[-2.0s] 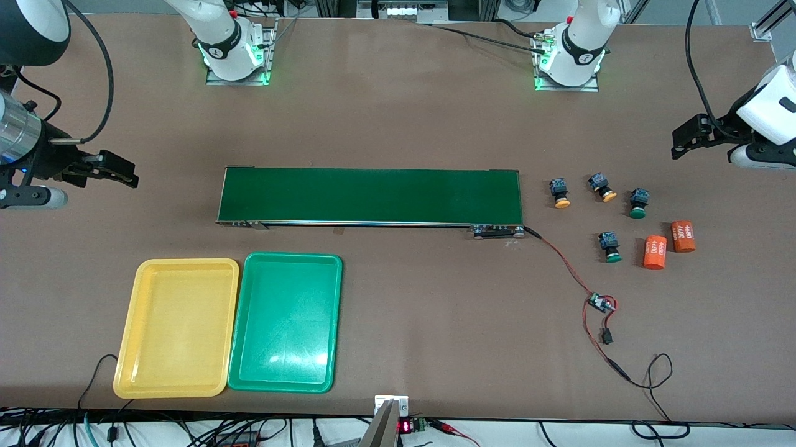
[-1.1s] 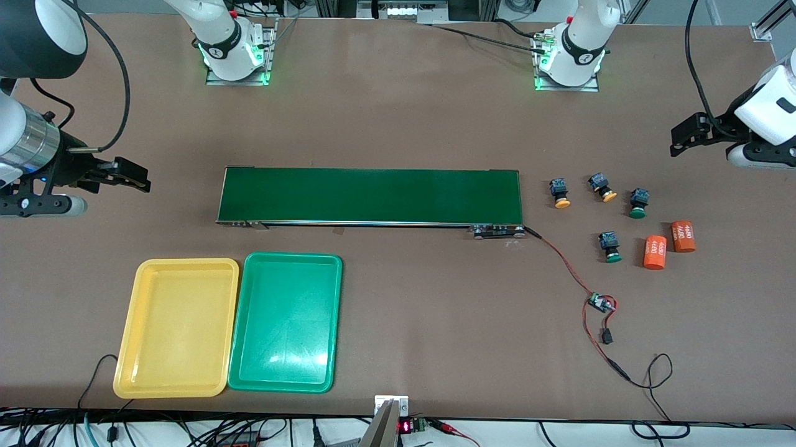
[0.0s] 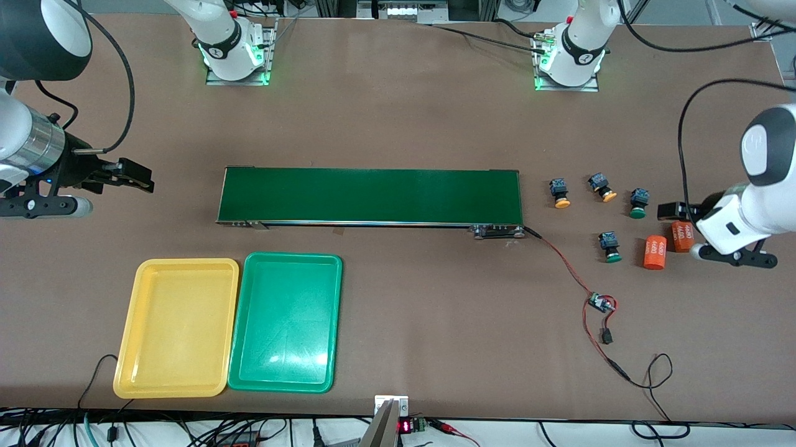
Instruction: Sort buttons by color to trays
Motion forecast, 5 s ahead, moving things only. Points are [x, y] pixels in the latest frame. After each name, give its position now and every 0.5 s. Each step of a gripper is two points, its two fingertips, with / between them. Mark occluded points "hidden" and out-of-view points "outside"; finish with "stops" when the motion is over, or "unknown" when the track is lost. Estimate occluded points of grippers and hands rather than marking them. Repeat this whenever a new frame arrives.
orange cylinder: [654, 252] [654, 252] [654, 252] [654, 252] [652, 255] [647, 242] hidden [492, 201] [484, 194] [475, 186] [467, 184]
robot's left gripper: [661, 216]/[703, 221] [658, 238]/[697, 246] [647, 243]/[682, 252] [639, 244]/[670, 253] [645, 249]/[663, 254] [628, 220]/[645, 230] [553, 200]/[562, 218] [496, 195]/[499, 212] [495, 188]/[498, 217] [514, 184]/[522, 219] [551, 181]/[582, 209]

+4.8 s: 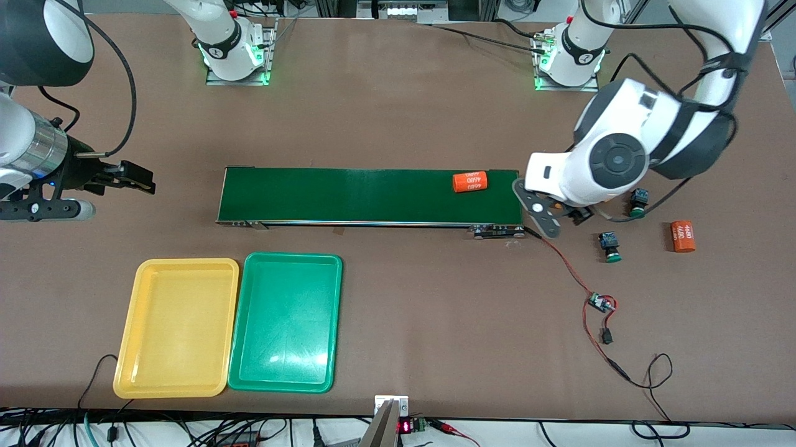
orange cylinder: [469, 181] [463, 190] [457, 196] [450, 195] [442, 194] [434, 194] [426, 194] [419, 194] [411, 194] [403, 194] [395, 194]
green push button: [609, 247] [609, 247] [609, 247] [609, 247] [609, 247] [609, 247] hidden hidden hidden [476, 194] [470, 194]
robot's left gripper: [541, 178]/[563, 211] [588, 196]/[628, 212] [610, 212]/[649, 213] [607, 231]/[642, 229] [596, 245]/[628, 242] [593, 243]/[614, 241] [582, 229]/[596, 230] [511, 198]/[525, 200] [477, 186]/[491, 188] [475, 188]/[508, 192] [535, 194]/[572, 192]

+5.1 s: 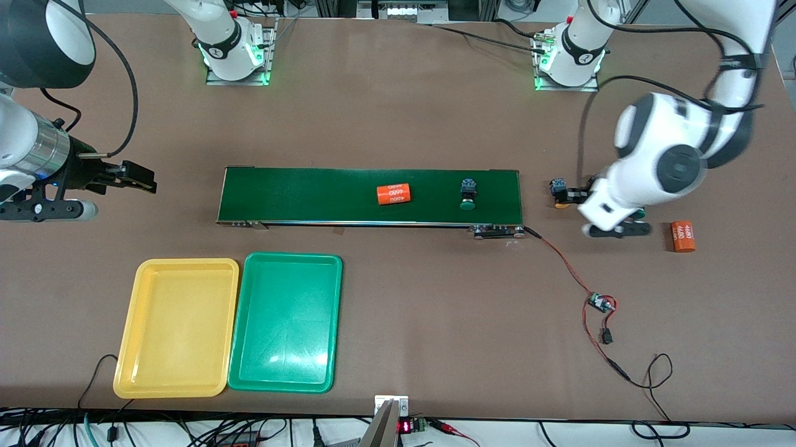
orange cylinder: [393, 194] [385, 194] [377, 194] [370, 194] [362, 193] [354, 192] [347, 192] [340, 192] [332, 192] [325, 192] [318, 192]
green push button: [468, 194] [460, 194] [452, 194] [445, 194] [437, 194] [429, 194] [422, 194] [415, 194] [408, 194] [401, 194] [393, 194]
green push button: [638, 204] [638, 204] [638, 204] [638, 204] [640, 203] [626, 199] [575, 197] [519, 198] [481, 199] [473, 199] [465, 199]
robot's left gripper: [560, 199]/[597, 197] [630, 196]/[665, 200] [633, 196]/[666, 200] [628, 193]/[660, 198] [632, 196]/[648, 199] [632, 188]/[646, 191] [557, 183]/[571, 186] [487, 187]/[501, 188] [474, 188]/[496, 190] [492, 189]/[525, 191] [601, 206]/[639, 205]
robot's right gripper: [107, 190]/[153, 189] [105, 190]/[151, 189] [105, 190]/[151, 189] [105, 190]/[151, 189] [103, 191]/[148, 191] [106, 191]/[152, 191] [113, 192]/[159, 190] [116, 191]/[161, 189] [126, 185]/[171, 182] [126, 182]/[172, 179] [123, 166]/[168, 161]

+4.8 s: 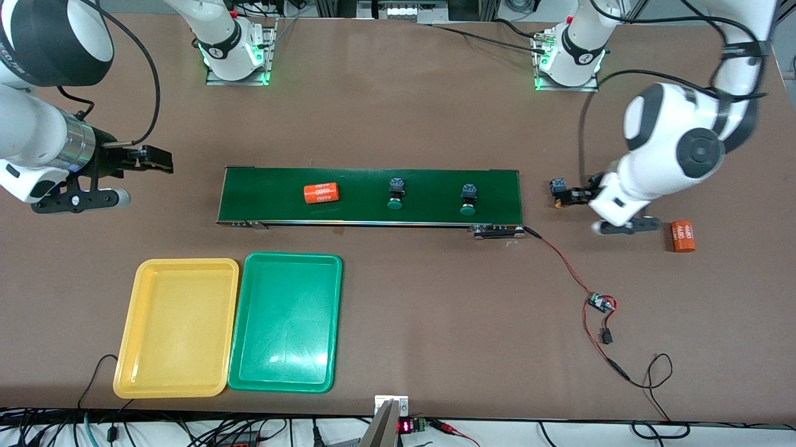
orange cylinder: [321, 192] [314, 192] [307, 192] [300, 192] [294, 192] [287, 192] [280, 192] [273, 191] [266, 191] [259, 191] [252, 191]
orange cylinder: [683, 236] [683, 236] [683, 236] [683, 236] [683, 236] [679, 235] [665, 233] [602, 227] [524, 214] [483, 199] [470, 194]
green push button: [396, 194] [389, 194] [382, 194] [375, 193] [369, 192] [362, 192] [355, 192] [348, 192] [340, 192] [333, 192] [327, 192]
green push button: [468, 199] [461, 199] [454, 199] [447, 199] [441, 199] [434, 199] [427, 199] [420, 199] [413, 199] [406, 199] [399, 199]
robot's left gripper: [564, 203]/[599, 200] [650, 213]/[690, 215] [679, 231]/[718, 237] [660, 233]/[692, 240] [659, 232]/[691, 239] [664, 235]/[681, 239] [658, 225]/[674, 231] [601, 217]/[611, 232] [517, 204]/[521, 222] [481, 189]/[483, 207] [476, 181]/[478, 210]
robot's right gripper: [124, 173]/[169, 169] [120, 161]/[166, 157] [152, 138]/[194, 134] [211, 137]/[250, 135] [252, 146]/[289, 144] [263, 159]/[298, 158] [280, 161]/[315, 161] [292, 170]/[327, 172] [301, 176]/[335, 180] [309, 175]/[341, 182] [305, 185]/[337, 191]

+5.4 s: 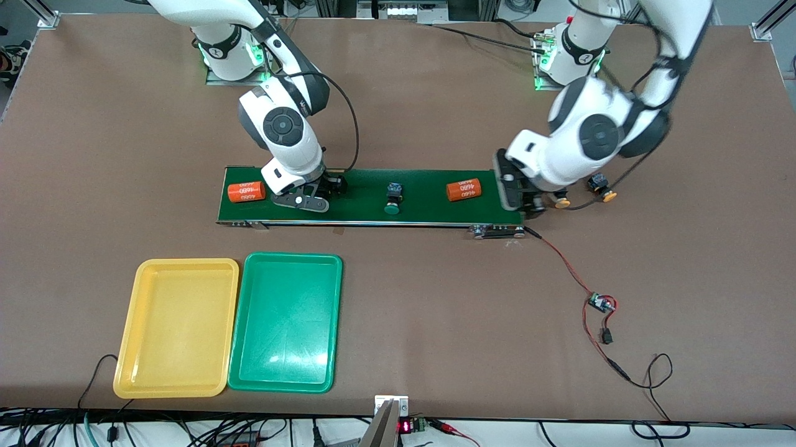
orange cylinder: [245, 191] [238, 191] [230, 191] [215, 199] [199, 209] [185, 217] hidden hidden hidden [189, 216] [189, 216]
orange cylinder: [464, 189] [456, 190] [449, 191] [442, 191] [434, 191] [427, 191] [420, 191] [412, 191] [404, 191] [398, 191] [390, 191]
green push button: [321, 192] [314, 200] [307, 207] [292, 226] [275, 248] [261, 267] [259, 275] [259, 277] stops
green push button: [393, 199] [386, 198] [378, 198] [371, 197] [363, 197] [356, 197] [349, 197] [341, 197] [333, 197] [327, 197] [319, 197]
yellow push button: [560, 192] [560, 192] [560, 192] [560, 192] [560, 192] [560, 193] [549, 195] [499, 195] [485, 196] [479, 195] [472, 195]
robot's left gripper: [508, 175]/[515, 209] [561, 171]/[588, 198] [569, 175]/[602, 185] [557, 186]/[588, 189] [548, 191]/[576, 191] [552, 191]/[565, 190] [549, 192]/[563, 192] [490, 190]/[503, 191] [477, 191]/[498, 193] [503, 185]/[537, 187] [586, 203]/[621, 196]
robot's right gripper: [304, 188]/[336, 193] [309, 194]/[323, 195] [300, 209]/[316, 210] [264, 237]/[282, 236] [253, 254]/[269, 253] [254, 276]/[270, 274] [248, 280]/[263, 279] [246, 282]/[266, 281] [237, 282]/[271, 279] [254, 238]/[290, 235] [287, 207]/[322, 207]

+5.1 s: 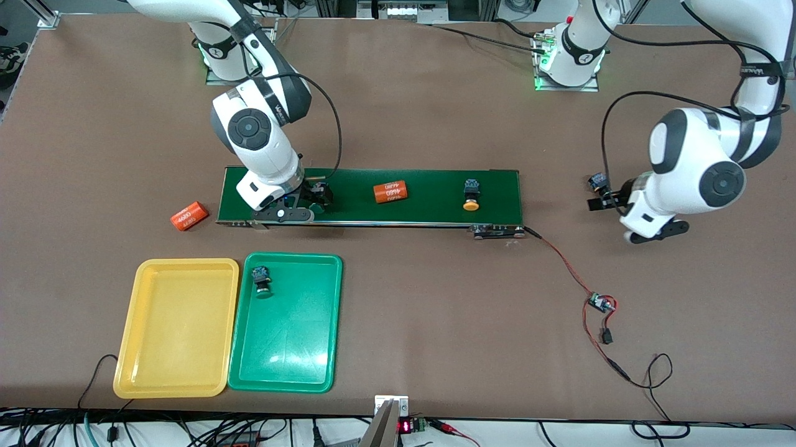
orange cylinder: [389, 191] [383, 191] [375, 191] [368, 191] [361, 191] [354, 191] [346, 191] [339, 191] [332, 191] [324, 191] [317, 190]
green push button: [318, 197] [312, 197] [302, 209] [294, 223] [294, 269] [294, 295] stops
yellow push button: [471, 195] [463, 195] [457, 195] [450, 195] [442, 195] [434, 195] [427, 195] [419, 195] [413, 194] [406, 194] [398, 194]
yellow push button: [602, 187] [602, 187] [602, 187] [602, 187] hidden hidden hidden [484, 201] [477, 201] [470, 201] [463, 201]
robot's left gripper: [592, 203]/[626, 194] [596, 193]/[626, 185] [590, 185]/[612, 180] [592, 184]/[605, 181] [545, 186]/[560, 187] [492, 190]/[506, 193] [482, 196]/[508, 201] [510, 184]/[548, 189] [621, 169]/[665, 174] [671, 165]/[724, 168] [676, 165]/[728, 168]
robot's right gripper: [287, 206]/[322, 206] [291, 204]/[323, 205] [301, 206]/[313, 206] [285, 236]/[299, 235] [277, 296]/[290, 294] [289, 304]/[301, 302] [276, 304]/[309, 299] [262, 294]/[297, 290] [238, 249]/[277, 246] [253, 204]/[291, 201] [282, 187]/[319, 187]

